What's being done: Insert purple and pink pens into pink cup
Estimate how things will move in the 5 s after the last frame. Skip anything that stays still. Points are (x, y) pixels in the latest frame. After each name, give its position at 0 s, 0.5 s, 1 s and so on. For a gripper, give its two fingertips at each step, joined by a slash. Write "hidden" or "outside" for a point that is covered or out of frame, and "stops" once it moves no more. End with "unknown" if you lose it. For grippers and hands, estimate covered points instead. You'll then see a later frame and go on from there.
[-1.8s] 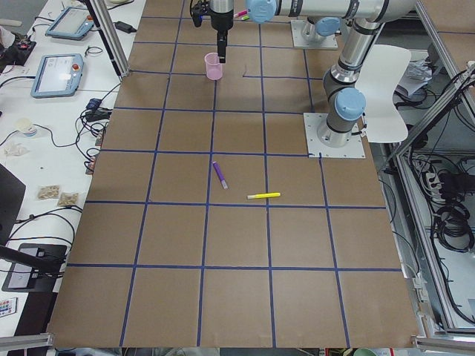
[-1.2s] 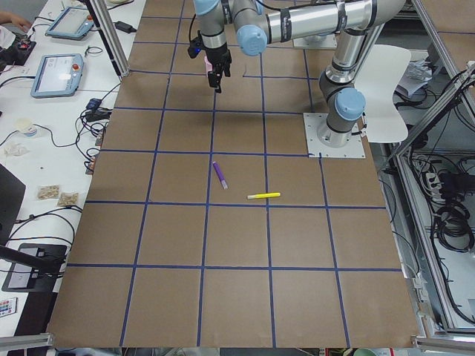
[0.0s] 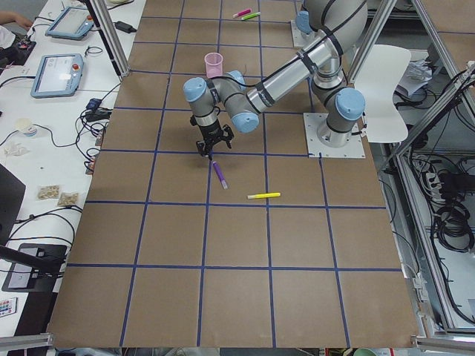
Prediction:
purple pen: (220, 175) (220, 175) (220, 175) (220, 175) (220, 175) (219, 175) (218, 174) (215, 167) (212, 159) (212, 145) (213, 131)
robot's left gripper: (212, 159)/(230, 148) (207, 162)/(225, 153) (206, 169)/(224, 160) (207, 170)/(223, 162) (208, 170)/(221, 164) (211, 169)/(218, 166) (211, 168)/(215, 167) (208, 162)/(211, 161) (205, 151)/(208, 150) (204, 130)/(207, 128) (204, 115)/(207, 113)
robot's right gripper: outside outside outside (252, 8)/(243, 3) (251, 12)/(244, 7) (249, 13)/(245, 10) (248, 11)/(246, 10) outside outside outside (220, 12)/(217, 12)

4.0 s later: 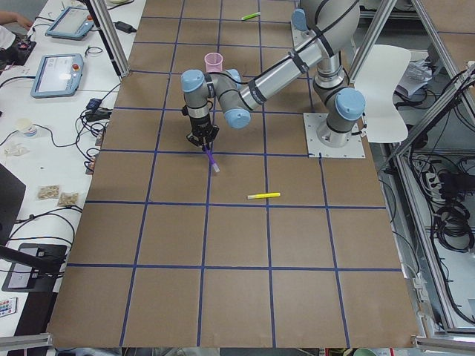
purple pen: (212, 159) (212, 145) (213, 131) (214, 120) (214, 119) (214, 105) (213, 84) (213, 63) (211, 59) (209, 57) (207, 56)
pink pen: hidden hidden hidden (213, 38) hidden hidden hidden (215, 62) stops
robot's left gripper: (205, 151)/(208, 150) (204, 130)/(207, 128) (204, 115)/(207, 113) (205, 109)/(208, 108) (205, 108)/(208, 106) (203, 101)/(206, 100) (202, 87)/(205, 85) (203, 56)/(205, 54) (198, 45)/(199, 42) (187, 41)/(187, 38) (188, 45)/(189, 42)
robot's right gripper: outside outside (220, 12)/(217, 11) (218, 37)/(215, 37) (222, 39)/(219, 38) (224, 40)/(216, 38) (220, 16)/(204, 9) outside outside outside outside

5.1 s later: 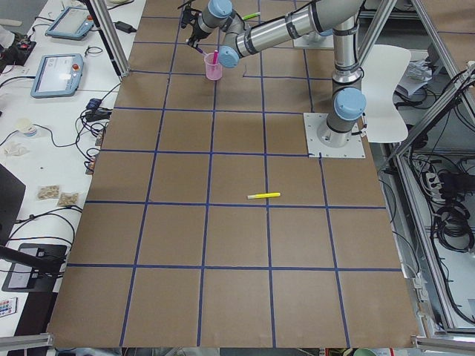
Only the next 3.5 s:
purple pen: (207, 56) (209, 59) (211, 63) stops
robot's left gripper: (190, 46)/(191, 43) (196, 50)/(197, 47) (200, 54)/(201, 51) (199, 58)/(202, 43) (194, 53)/(198, 36) (206, 61)/(207, 44) (223, 56)/(224, 40) (226, 58)/(228, 43)

